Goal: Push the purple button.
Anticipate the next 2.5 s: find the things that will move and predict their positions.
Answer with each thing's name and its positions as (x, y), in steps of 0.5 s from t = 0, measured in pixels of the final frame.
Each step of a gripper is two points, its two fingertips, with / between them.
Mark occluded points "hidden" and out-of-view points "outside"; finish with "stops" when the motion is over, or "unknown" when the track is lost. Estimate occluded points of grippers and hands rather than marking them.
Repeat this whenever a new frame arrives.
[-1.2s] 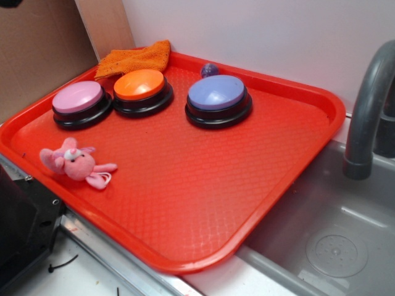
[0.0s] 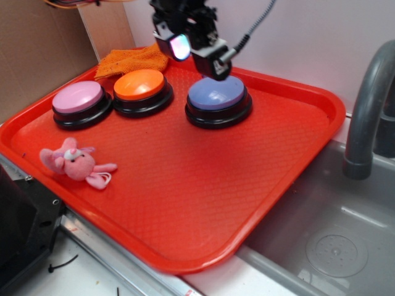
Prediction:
robot's right gripper: (185, 55)/(217, 67) (198, 62)/(230, 73) (195, 78)/(224, 93) (186, 75)/(215, 92) (161, 41)/(192, 58) (144, 24)/(175, 41)

